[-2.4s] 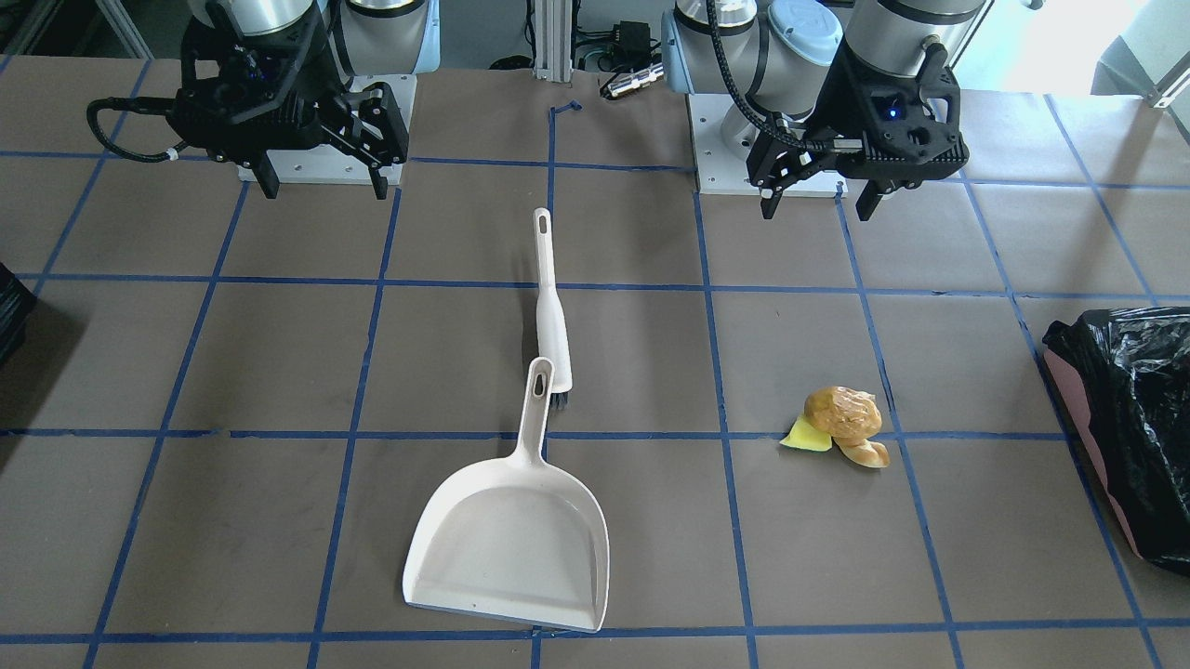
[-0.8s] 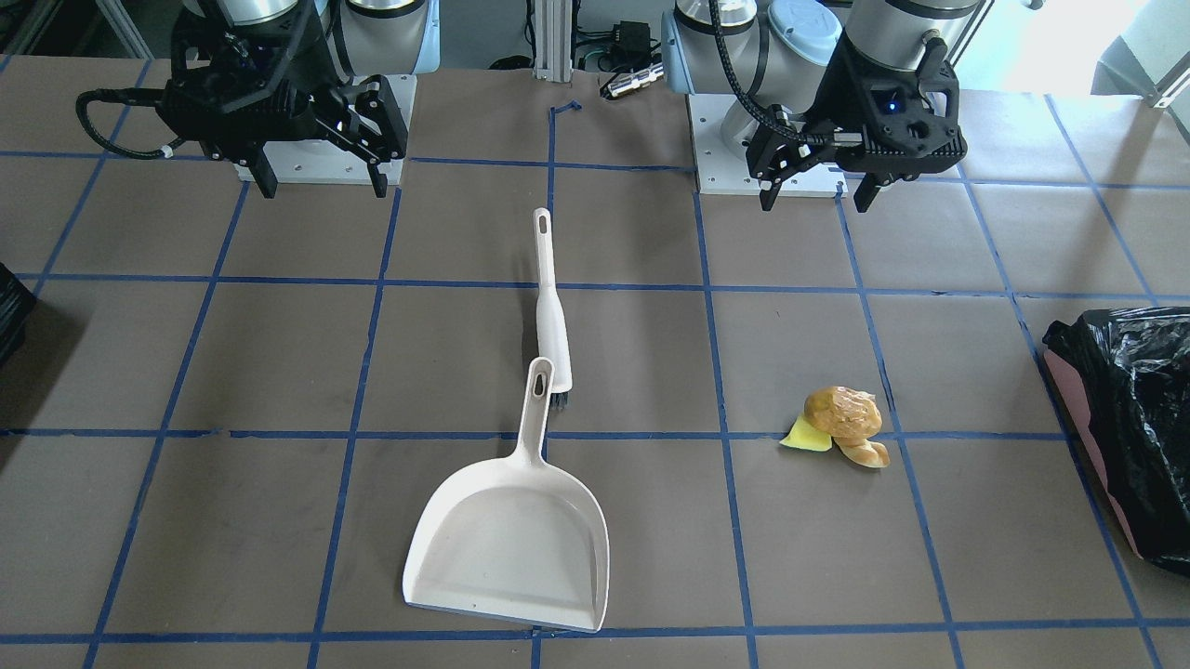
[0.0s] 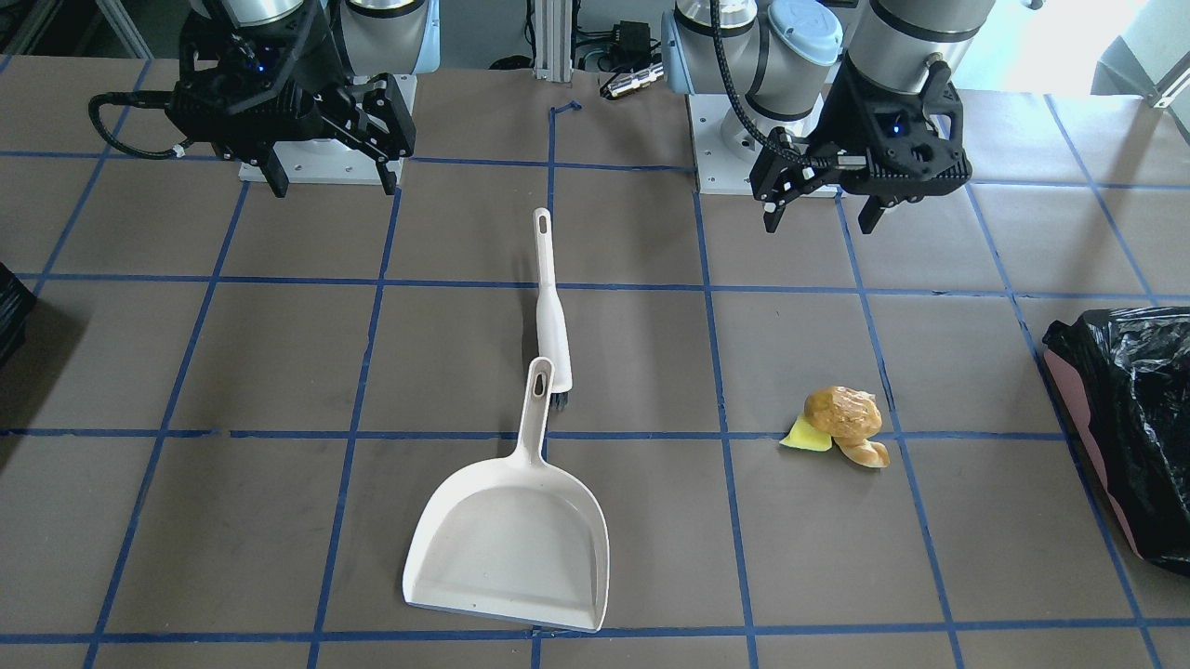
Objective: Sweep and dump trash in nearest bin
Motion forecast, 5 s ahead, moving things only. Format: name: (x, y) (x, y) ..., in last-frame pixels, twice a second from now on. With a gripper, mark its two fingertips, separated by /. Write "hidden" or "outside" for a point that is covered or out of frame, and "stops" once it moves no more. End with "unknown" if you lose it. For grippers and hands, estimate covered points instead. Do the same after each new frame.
white dustpan: (511, 528) (511, 528) (511, 528) (511, 528) (511, 528) (511, 528) (511, 528) (501, 527) (530, 531) (685, 551) (841, 571)
robot's left gripper: (856, 231)/(770, 230) (859, 307)/(772, 307) (806, 374)/(719, 372) (679, 393)/(596, 387) (596, 395)/(519, 385) (569, 402)/(498, 390) (564, 400)/(497, 386) (548, 399)/(512, 391) (542, 397)/(517, 391) (617, 448)/(588, 438) (880, 454)/(848, 440)
robot's right gripper: (387, 189)/(286, 188) (422, 179)/(324, 183) (528, 171)/(448, 180) (568, 195)/(504, 207) (570, 228)/(511, 236) (567, 236)/(515, 242) (561, 238)/(521, 243) (557, 239)/(524, 243) (557, 239)/(524, 243) (549, 241)/(531, 243) (554, 239)/(537, 240)

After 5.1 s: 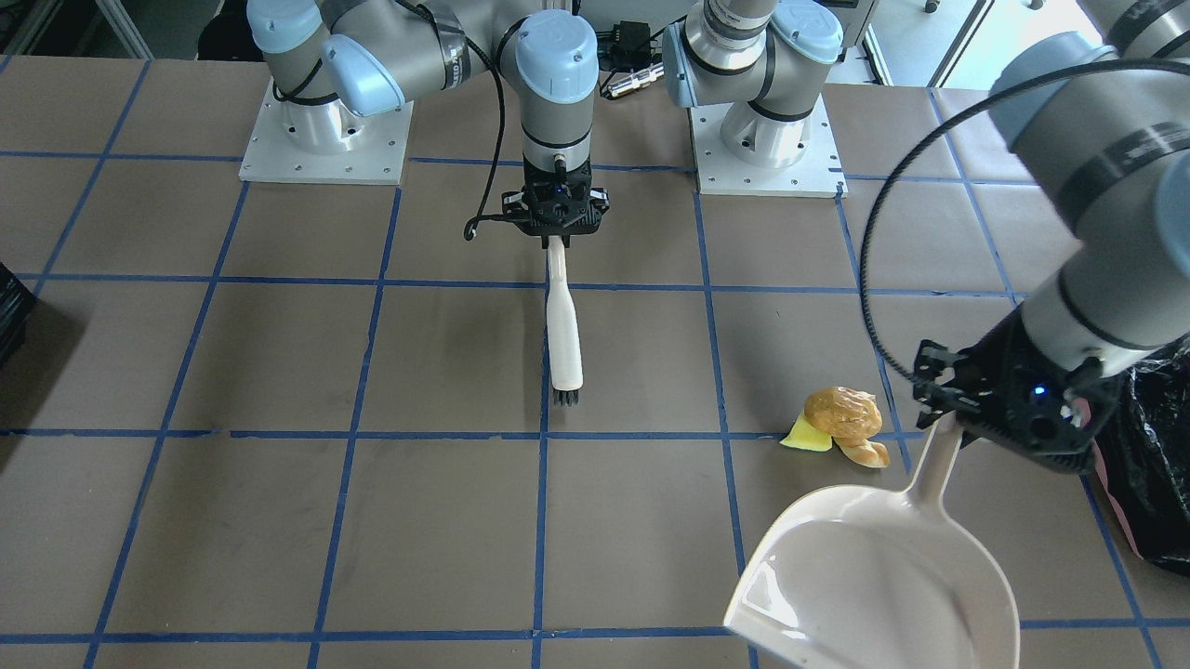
white dustpan: (881, 576) (920, 520) (959, 464) (978, 435) (977, 432) (976, 429) (974, 434) (966, 437) stops
white hand brush: (562, 320) (572, 311) (582, 302) (610, 300) (654, 306) (698, 312) (745, 334) (776, 347) (801, 360) (815, 369) (835, 376)
round golden bread roll: (842, 413) (842, 413) (842, 413) (842, 413) (840, 413) (839, 413) (839, 413) (839, 413) (840, 413) (848, 416) (881, 413)
yellow sponge piece: (807, 435) (807, 435) (807, 435) (807, 435) (806, 435) (805, 435) (805, 435) (805, 435) (805, 435) (816, 441) (863, 461)
robot's left gripper: (943, 440)/(912, 425) (1097, 390)/(1071, 367) (1139, 396)/(1121, 372) (1115, 406)/(1103, 381) (1130, 407)/(1119, 383) (1120, 417)/(1110, 393) (1112, 430)/(1104, 406) (1096, 442)/(1089, 418) (1090, 446)/(1083, 422) (1109, 437)/(1101, 413) (1096, 440)/(1088, 416)
robot's right gripper: (561, 237)/(543, 238) (597, 228)/(579, 223) (629, 228)/(614, 219) (694, 243)/(680, 233) (749, 250)/(735, 240) (757, 254)/(743, 244) (798, 272)/(783, 263) (822, 280)/(807, 271) (842, 293)/(825, 285) (848, 297)/(831, 291) (851, 299)/(833, 294)

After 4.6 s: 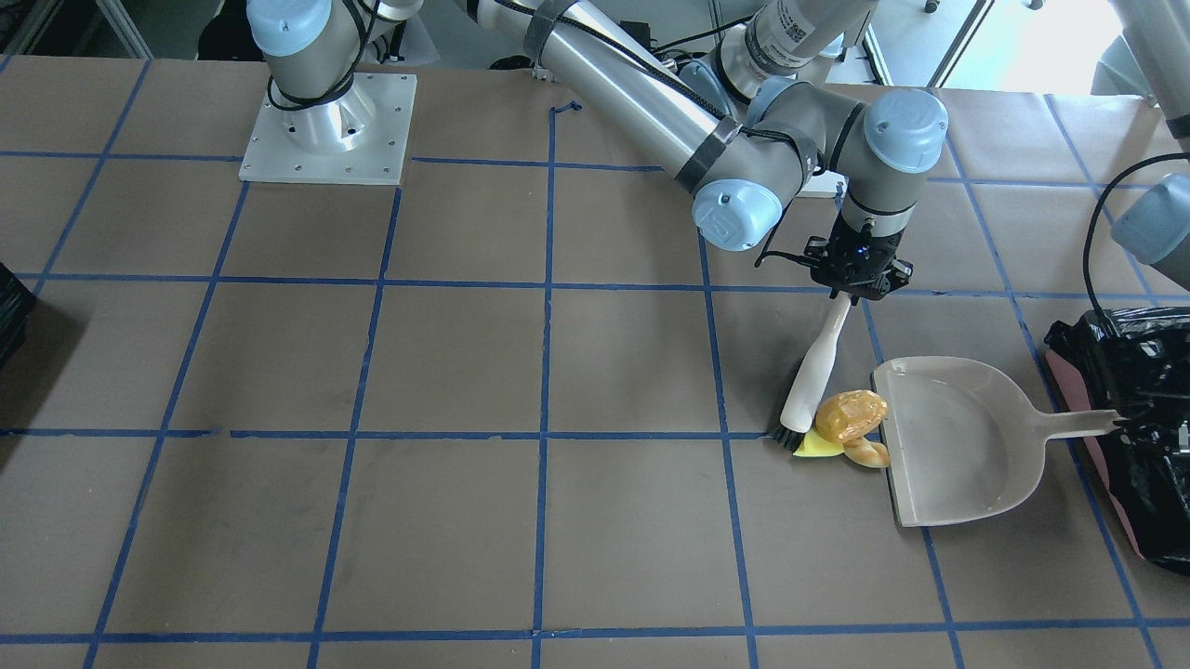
white dustpan: (971, 439) (964, 439) (957, 439) (950, 439) (942, 439) (931, 438) (911, 434) (906, 428) (1019, 436) (1135, 426) (1184, 375)
white hand brush: (816, 370) (839, 378) (853, 383) (851, 384) (849, 384) (842, 384) (809, 380) (728, 363) (635, 340) (559, 323) (545, 320)
round golden bread roll: (850, 416) (887, 413) (910, 414) (907, 423) (904, 432) (897, 437) (881, 432) (880, 426) (999, 437) (1132, 432) (1188, 409)
yellow sponge piece: (818, 442) (871, 465) (906, 481) (908, 486) (910, 491) (906, 493) (889, 488) (893, 486) (1036, 499) (1171, 498) hidden
small curved croissant: (863, 450) hidden hidden hidden hidden (922, 415) (902, 410) (897, 405) (989, 406) (1100, 395) (1164, 381)
robot's left gripper: (1107, 437)/(1099, 414) (1094, 440)/(1087, 416) (1090, 442)/(1082, 418) (1085, 444)/(1077, 420) (1079, 442)/(1071, 419) (1057, 441)/(1050, 417) (1035, 440)/(1028, 416) (1030, 434)/(1022, 410) (1110, 412)/(1093, 389) outside outside
robot's right gripper: (849, 298)/(832, 292) (852, 298)/(834, 294) (866, 299)/(847, 300) (873, 310)/(855, 314) (854, 297)/(836, 301) (823, 291)/(805, 293) (797, 292)/(778, 294) (718, 264)/(699, 265) (623, 238)/(604, 238) (562, 227)/(544, 227) (551, 228)/(533, 227)

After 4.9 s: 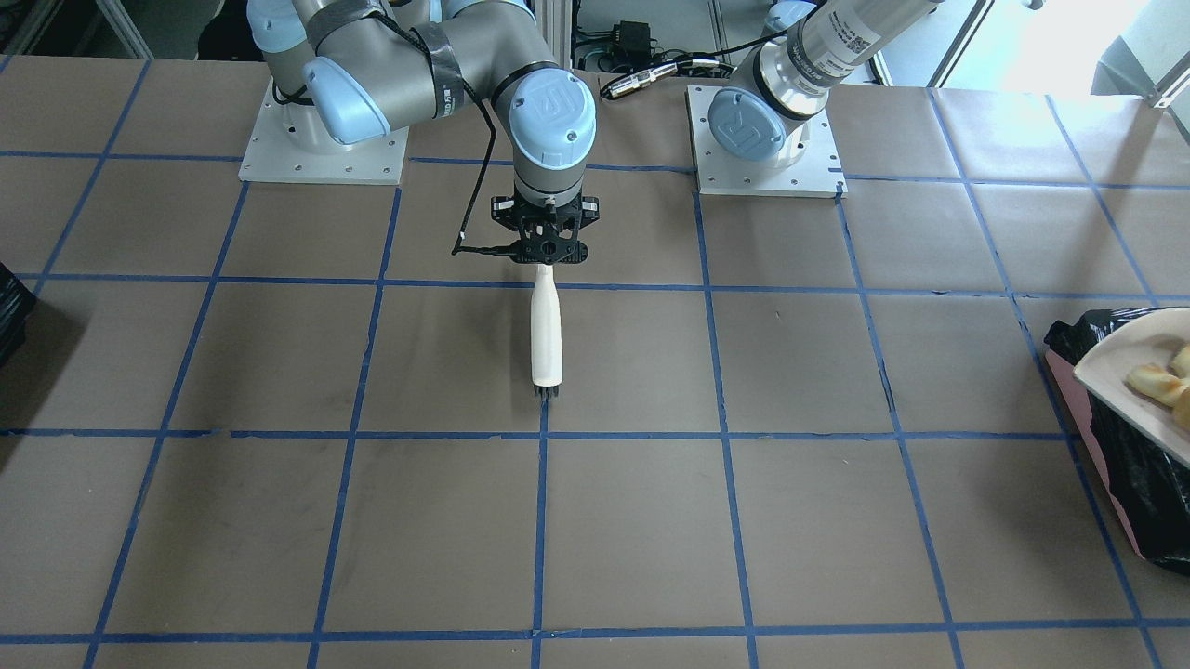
white dustpan: (1183, 387) (1186, 348) (1187, 345) (1188, 347) (1187, 335) (1188, 331) (1188, 326) (1188, 322) (1188, 319) (1188, 316) (1175, 383)
round golden bread roll: (1188, 409) hidden hidden hidden (1168, 427) (1159, 426) (1155, 426) (1155, 426) (1155, 426) (1155, 426) hidden
small curved croissant: (1164, 381) hidden hidden hidden (1184, 357) (1177, 400) (1178, 428) (1179, 435) (1179, 435) (1179, 435) hidden
robot's right gripper: (551, 227)/(533, 226) (550, 229)/(533, 228) (551, 230)/(533, 229) (553, 233)/(536, 232) (553, 235)/(536, 234) (553, 237)/(536, 235) (565, 240)/(524, 237) (577, 244)/(530, 241) (598, 249)/(533, 251) (535, 263)/(441, 269) (410, 272)/(306, 275)

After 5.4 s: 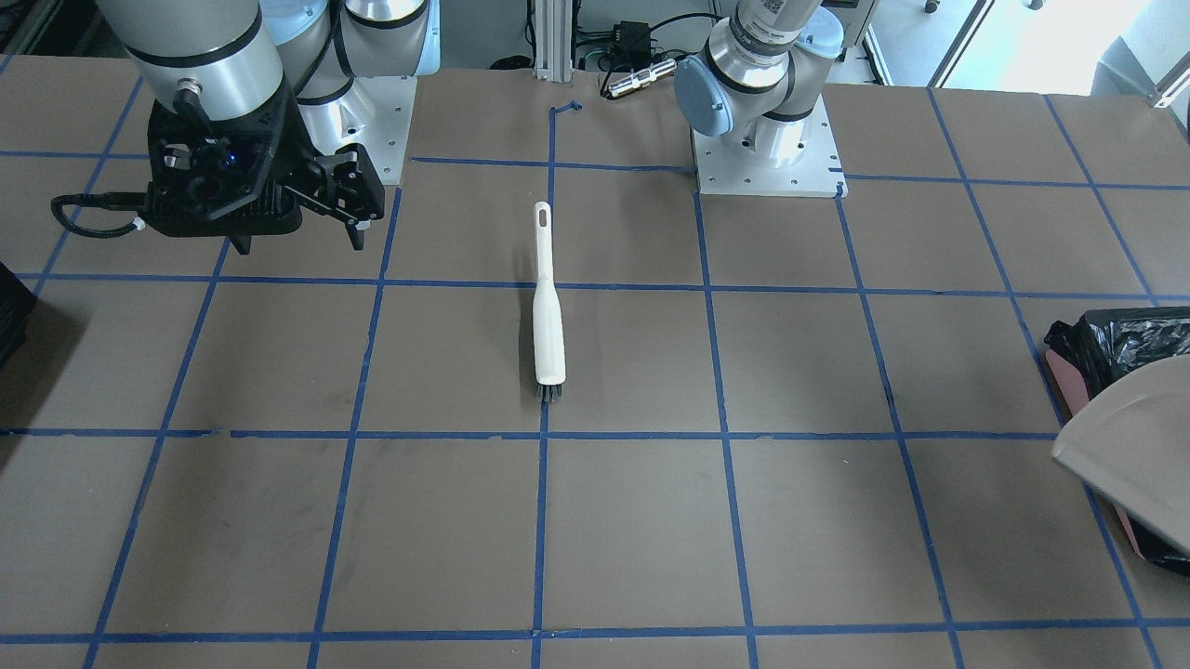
white dustpan: (1162, 446) (1002, 524) (832, 576) (642, 576) (580, 560) (539, 546) (533, 538) (527, 529) stops
robot's left gripper: outside (1123, 395)/(1084, 381) (867, 421)/(834, 413) (698, 426)/(668, 418) (613, 425)/(586, 418) (582, 411)/(556, 406) (573, 406)/(547, 401) (563, 398)/(537, 395) (568, 393)/(518, 387) (619, 399)/(542, 394) (829, 419)/(747, 426)
robot's right gripper: (355, 245)/(250, 247) (357, 217)/(258, 219) stops

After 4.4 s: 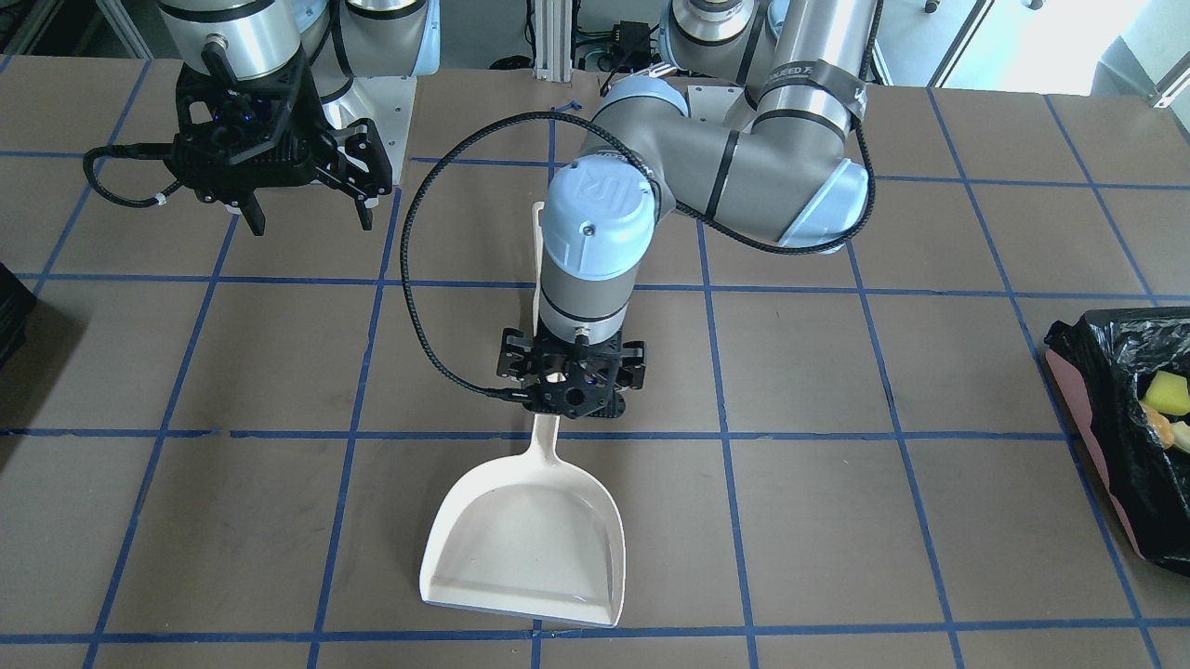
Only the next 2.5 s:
robot's left gripper: (607, 395)/(531, 389) (791, 423)/(710, 429) (1003, 326)/(914, 334) (926, 280)/(840, 290) (863, 274)/(774, 277) (862, 274)/(773, 277)

